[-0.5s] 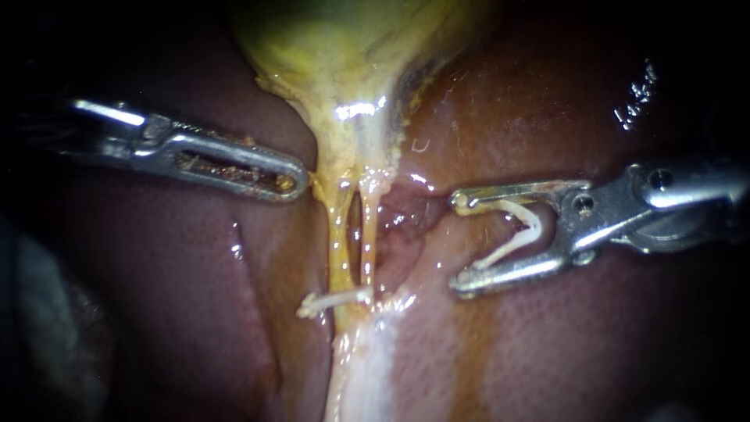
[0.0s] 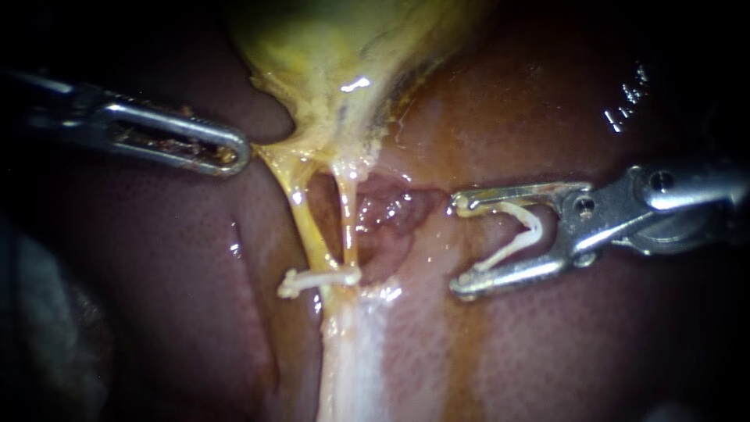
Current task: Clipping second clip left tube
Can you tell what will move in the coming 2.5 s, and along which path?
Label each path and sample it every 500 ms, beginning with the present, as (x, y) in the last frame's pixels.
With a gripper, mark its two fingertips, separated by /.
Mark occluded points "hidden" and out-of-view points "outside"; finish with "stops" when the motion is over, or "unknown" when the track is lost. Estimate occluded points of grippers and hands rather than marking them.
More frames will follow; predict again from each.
open white surgical clip: (507, 232) (422, 250) (387, 255) (357, 265) (331, 279) (311, 290)
right gripper: (452, 203)/(452, 287) (370, 222)/(356, 301) (346, 231)/(328, 302) (317, 241)/(299, 310) (286, 253)/(270, 324) (260, 263)/(247, 334)

